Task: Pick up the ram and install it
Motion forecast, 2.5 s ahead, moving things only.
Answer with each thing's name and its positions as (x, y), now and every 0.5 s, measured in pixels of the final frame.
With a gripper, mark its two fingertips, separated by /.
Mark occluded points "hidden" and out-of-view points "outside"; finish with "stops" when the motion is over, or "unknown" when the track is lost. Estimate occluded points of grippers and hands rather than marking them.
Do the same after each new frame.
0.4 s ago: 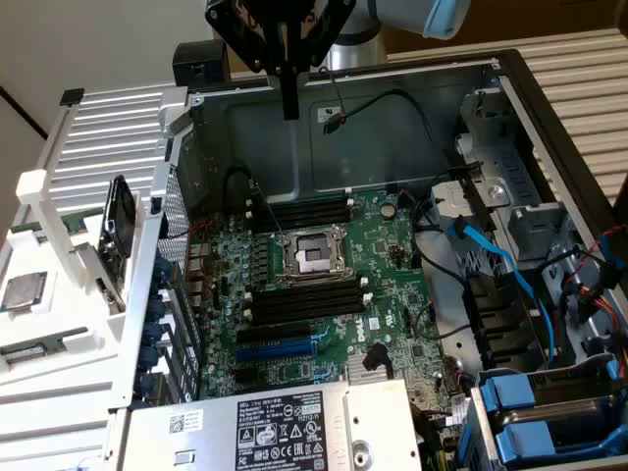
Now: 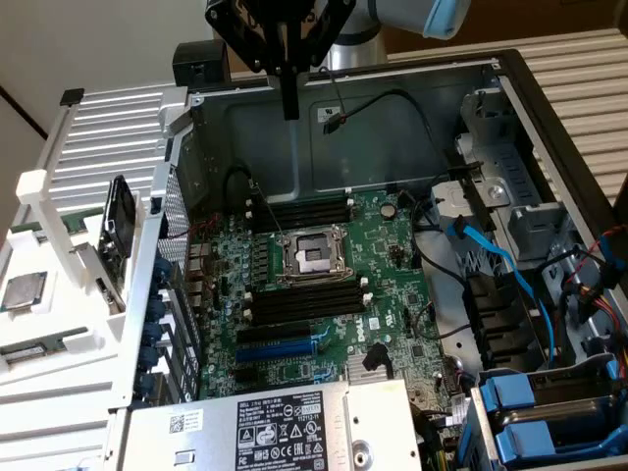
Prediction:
black robot gripper: (287, 119)/(295, 118) (287, 119)/(295, 118) (283, 119)/(291, 118) (273, 121)/(280, 120) (262, 122)/(270, 121) (251, 123)/(259, 122)

